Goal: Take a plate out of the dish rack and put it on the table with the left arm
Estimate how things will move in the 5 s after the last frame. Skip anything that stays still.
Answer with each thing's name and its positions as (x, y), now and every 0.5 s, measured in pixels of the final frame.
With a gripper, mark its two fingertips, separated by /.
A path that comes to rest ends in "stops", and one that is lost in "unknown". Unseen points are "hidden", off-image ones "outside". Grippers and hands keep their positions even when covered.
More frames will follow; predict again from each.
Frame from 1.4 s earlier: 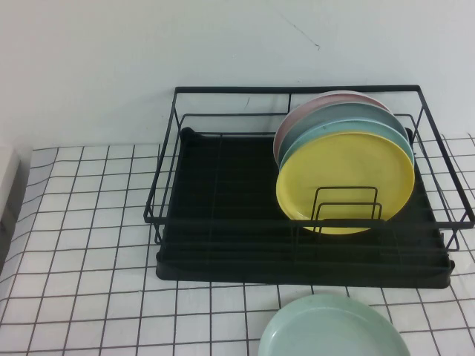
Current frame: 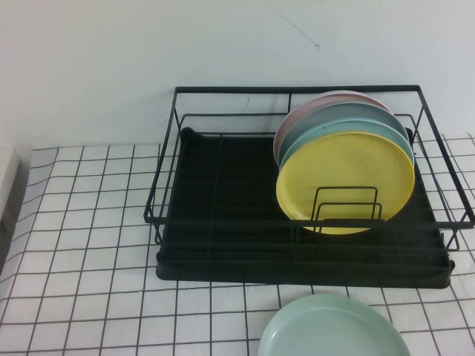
yellow plate: (345, 182) (345, 182) (345, 182) (345, 182) (345, 182) (345, 182) (346, 182) (349, 183) (350, 178) (350, 155) (386, 134)
robot's left gripper: outside outside outside (78, 259)/(78, 259) (193, 154)/(193, 154) (293, 130)/(300, 155) (313, 136)/(318, 164) (313, 140)/(318, 164) (320, 155)/(325, 174) (323, 125)/(326, 132) (352, 83)/(356, 91)

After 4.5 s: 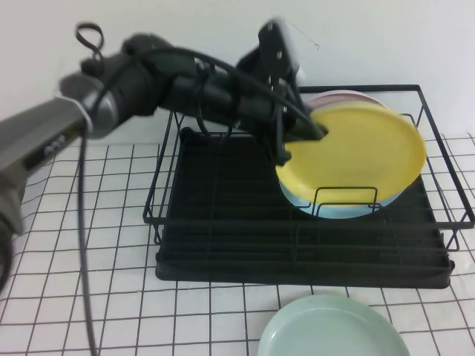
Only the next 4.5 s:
yellow plate: (350, 155) (386, 134) (361, 305) (351, 326) (340, 347) (338, 352) stops
robot's left gripper: (323, 125)/(326, 132) (352, 83)/(356, 91) (326, 259)/(332, 265) (316, 300)/(322, 304) (294, 285)/(322, 308) (280, 229)/(293, 242) (190, 240)/(191, 240) (139, 275)/(139, 275) outside outside

